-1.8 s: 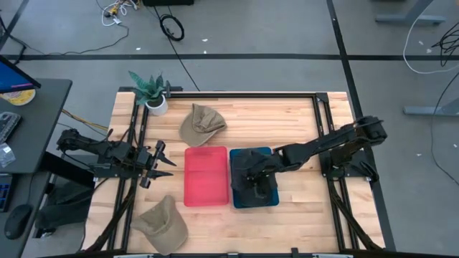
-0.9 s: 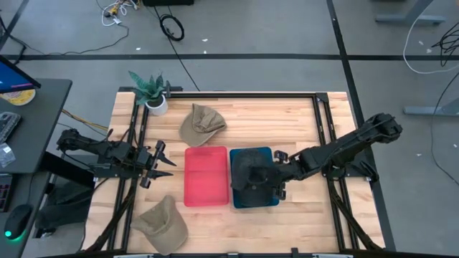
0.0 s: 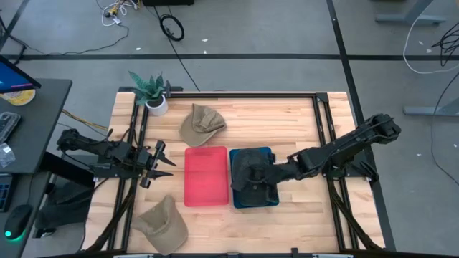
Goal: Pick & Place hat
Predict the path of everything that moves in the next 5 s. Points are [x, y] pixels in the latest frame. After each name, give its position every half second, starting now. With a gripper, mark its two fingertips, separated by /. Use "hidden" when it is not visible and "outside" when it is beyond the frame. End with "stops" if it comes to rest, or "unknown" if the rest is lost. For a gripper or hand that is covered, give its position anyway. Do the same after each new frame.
black cap: [252, 176] [252, 176] [255, 176] [257, 169] stops
blue tray: [254, 178] [254, 178] [257, 176] [259, 168] stops
robot's right gripper: [255, 182]/[255, 175] [247, 174]/[248, 167] [253, 174]/[254, 167] [254, 165]/[256, 159] [252, 165]/[254, 158] [252, 164]/[253, 157] [250, 156]/[253, 149] [261, 163]/[260, 155] [278, 162]/[276, 154] [283, 155]/[281, 147] [291, 154]/[289, 146]

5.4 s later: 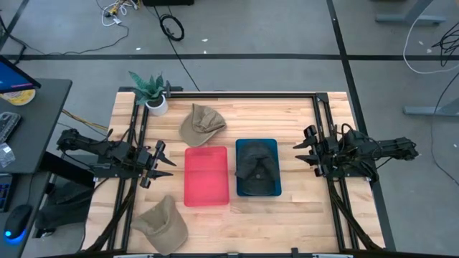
robot's left gripper: [176, 166]/[173, 175] [176, 166]/[173, 175] [176, 166]/[173, 175] [176, 166]/[173, 175] [176, 166]/[173, 175] [175, 164]/[171, 172] [172, 155]/[167, 161] [129, 157]/[120, 166] [108, 175]/[99, 184] [146, 197]/[138, 207] [161, 214]/[160, 227]
robot's right gripper: [295, 156]/[293, 148] [288, 158]/[287, 150] [284, 153]/[284, 145] stops

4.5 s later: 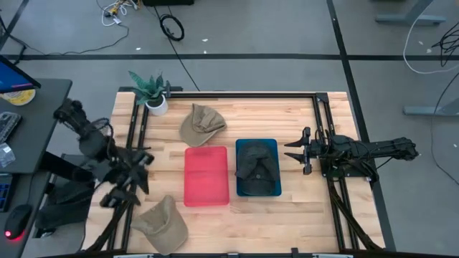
tan cap: [162, 225] [162, 225] [162, 225] [162, 225] [162, 225] [162, 225] [162, 225] [161, 223] [160, 221] [187, 201] [201, 180]
robot's left gripper: [146, 197]/[138, 207] [161, 214]/[160, 227] [167, 231]/[165, 245] [172, 220]/[173, 230] [164, 233]/[167, 241] [159, 226]/[163, 234] [158, 228]/[161, 235] [162, 230]/[163, 233] [155, 228]/[155, 228] [183, 210]/[183, 210] [200, 186]/[200, 186]

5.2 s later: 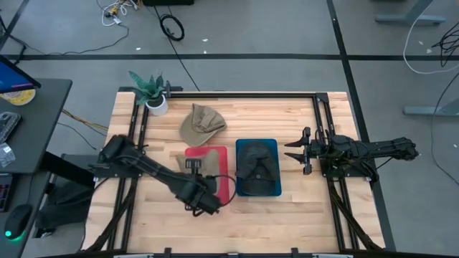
tan cap: [200, 174] [202, 179] [205, 183] stops
tan cap: [202, 125] [202, 125] [202, 125] [202, 125] [202, 125] [202, 125] [202, 125] [202, 125] [202, 127] [214, 122] [226, 118]
robot's left gripper: [196, 180]/[196, 180] [202, 189]/[202, 189] [201, 184]/[201, 192] [200, 167]/[200, 177] [194, 134]/[197, 144] [190, 107]/[197, 114] [193, 104]/[200, 110] [182, 120]/[188, 124] [188, 122]/[188, 123] [192, 109]/[192, 109] [204, 113]/[204, 113]

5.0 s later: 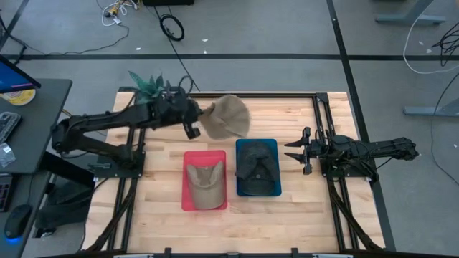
tan cap: [226, 118] [219, 139] [212, 161] [207, 173] [204, 182] [207, 170] stops
robot's left gripper: [204, 113]/[204, 113] [207, 129]/[207, 130] [200, 150]/[200, 150] [194, 157]/[194, 158] [192, 164]/[192, 164] [195, 155]/[195, 156] [196, 156]/[196, 156] [195, 149]/[196, 154] [196, 139]/[197, 146] [203, 142]/[203, 149] [218, 146]/[218, 153]

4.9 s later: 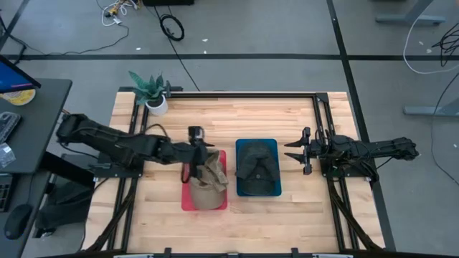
red tray: [204, 180] [204, 180] [204, 180] [204, 180] [204, 180] [204, 180] [204, 180] [204, 180] [204, 180] [211, 187] [215, 194]
tan cap: [206, 185] [206, 185] [206, 185] [206, 185] [206, 185] [206, 185] [206, 185] [206, 185] [206, 185] [213, 192] [217, 200]
tan cap: [209, 168] [209, 168] [209, 168] [209, 168] [212, 165] [215, 162] [215, 164] [211, 172] [207, 180] [205, 184] [205, 189]
robot's left gripper: [214, 146]/[215, 153] [215, 146]/[215, 152] [211, 145]/[211, 151] [212, 149]/[212, 149] [213, 153]/[214, 153] [209, 156]/[209, 156] [224, 154]/[224, 155] [227, 162]/[227, 162] [197, 166]/[197, 166] [193, 166]/[193, 166] [190, 173]/[190, 174]

